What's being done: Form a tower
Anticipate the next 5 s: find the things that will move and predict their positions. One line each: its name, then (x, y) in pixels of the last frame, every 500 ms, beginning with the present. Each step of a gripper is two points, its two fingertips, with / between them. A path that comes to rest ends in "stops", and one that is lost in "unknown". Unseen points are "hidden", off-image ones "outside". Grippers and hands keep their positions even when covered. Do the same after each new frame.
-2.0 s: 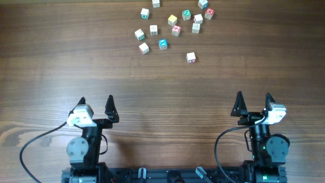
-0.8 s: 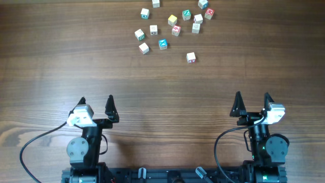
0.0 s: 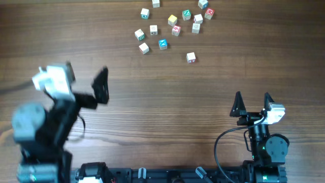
white wooden block: (144, 48) (144, 48) (144, 48) (144, 48) hidden hidden hidden hidden hidden (135, 92) (135, 92)
robot's left gripper: (71, 63)/(105, 68) (100, 12)/(128, 10) (125, 40)/(148, 31) (135, 53)/(152, 41) (128, 58)/(133, 56) (85, 83)/(92, 82) (122, 87)/(126, 85) (127, 93)/(132, 92) (133, 90)/(141, 90) (122, 24)/(150, 24) (151, 31)/(173, 30)

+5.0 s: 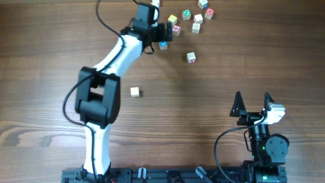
blue letter block: (163, 44) hidden hidden hidden (134, 88) (134, 88) (134, 88) (134, 88) (134, 88) (134, 88) hidden
robot's left gripper: (151, 31)/(173, 30) (158, 42)/(164, 42) (117, 81)/(123, 81) (131, 94)/(139, 92) (120, 86)/(145, 82) (59, 90)/(92, 76) (84, 83)/(113, 77) (86, 82)/(114, 77) (32, 84)/(55, 61) (31, 99)/(42, 72) (27, 94)/(37, 67)
robot's right gripper: (239, 92)/(265, 93) (239, 92)/(265, 93) (239, 92)/(265, 93) (240, 91)/(261, 95) (238, 91)/(257, 95) (213, 55)/(232, 58) (162, 34)/(182, 37) (171, 27)/(181, 28) (157, 21)/(164, 21) (133, 78)/(139, 77) (140, 71)/(147, 71)

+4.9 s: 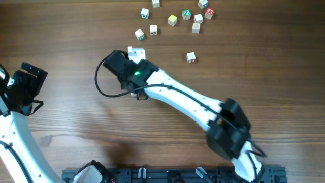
robot's left gripper: (30, 97)/(42, 71) (36, 79)/(46, 60) (21, 98)/(32, 72) (21, 98)/(32, 72) (21, 98)/(32, 72) (21, 98)/(32, 72) stops
robot's right gripper: (134, 77)/(140, 77) (128, 82)/(134, 82) (129, 83)/(135, 83) (128, 83)/(134, 82) (130, 82)/(136, 81) (120, 86)/(144, 83) (122, 82)/(148, 78) (125, 89)/(149, 88) (124, 76)/(150, 75) (121, 85)/(145, 83) (123, 88)/(144, 87)

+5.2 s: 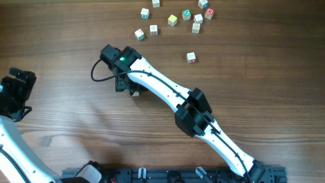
robot's right gripper: (125, 89)/(143, 88) (128, 90)/(140, 90) (129, 93)/(140, 92) (131, 93)/(137, 92) (123, 93)/(146, 92) (117, 80)/(140, 69) (127, 99)/(134, 78) (128, 101)/(133, 80) (129, 98)/(133, 83) (132, 94)/(134, 88) (132, 96)/(135, 85)

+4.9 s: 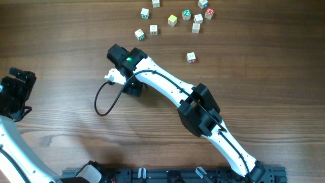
robot's left gripper: (23, 100)/(33, 74) (23, 100)/(33, 74) (23, 100)/(33, 74) (39, 81)/(54, 62) (113, 64)/(137, 69) (122, 76)/(145, 83) (122, 86)/(144, 93) (123, 88)/(145, 94) (124, 89)/(145, 96) (124, 89)/(145, 95) (125, 91)/(143, 97)
robot's right gripper: (132, 94)/(134, 87) (131, 101)/(136, 80) (148, 53)/(173, 31) (194, 40)/(224, 47) (221, 32)/(250, 43) stops

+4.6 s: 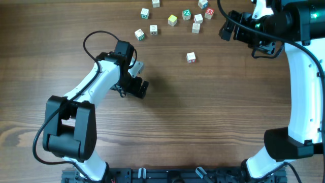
robot's left gripper: (124, 88)/(145, 95) (126, 92)/(142, 96) (125, 91)/(142, 96) (124, 89)/(142, 95) (126, 92)/(138, 95) (127, 93)/(137, 95) (128, 93)/(136, 95) (128, 93)/(136, 95) (122, 92)/(143, 97) (114, 67)/(140, 73) (117, 73)/(141, 78)

